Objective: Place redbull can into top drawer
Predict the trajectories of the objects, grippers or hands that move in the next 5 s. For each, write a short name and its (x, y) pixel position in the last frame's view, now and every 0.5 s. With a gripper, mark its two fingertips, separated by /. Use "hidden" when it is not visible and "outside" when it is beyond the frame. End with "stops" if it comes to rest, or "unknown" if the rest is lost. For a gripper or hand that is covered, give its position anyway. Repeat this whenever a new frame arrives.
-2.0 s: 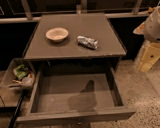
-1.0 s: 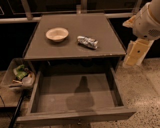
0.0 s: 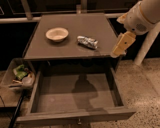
robot gripper: (113, 56)/(117, 20) (103, 56)/(106, 22) (96, 54)/(99, 24) (92, 52)/(96, 25) (89, 50)/(94, 25) (88, 51)/(93, 27) (86, 53)/(91, 31) (86, 53)/(90, 34) (85, 52)/(90, 37) (86, 50)/(88, 40) (86, 49)/(88, 40)

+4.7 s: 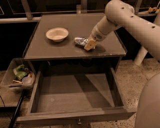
silver Red Bull can: (85, 43) (85, 43) (88, 46) (93, 49) (98, 53) (95, 60) (90, 70) (89, 71) (84, 76) (83, 80) (82, 84)
robot gripper: (86, 49)/(88, 40) (86, 49)/(88, 40) (89, 52)/(92, 43) (94, 57)/(97, 46) (98, 62)/(103, 50) (96, 70)/(101, 58) (91, 79)/(96, 67) (90, 80)/(94, 69) (86, 85)/(90, 74) (84, 88)/(88, 78) (83, 91)/(87, 81)

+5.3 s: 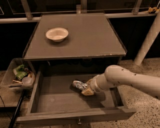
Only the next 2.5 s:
silver Red Bull can: (81, 86) (81, 87) (81, 88) (80, 89) (80, 91) (80, 91)
robot gripper: (82, 93)/(86, 83) (82, 94)/(86, 84) (82, 95)/(86, 85) (82, 96)/(86, 85) (81, 101)/(87, 83) (81, 104)/(89, 81)

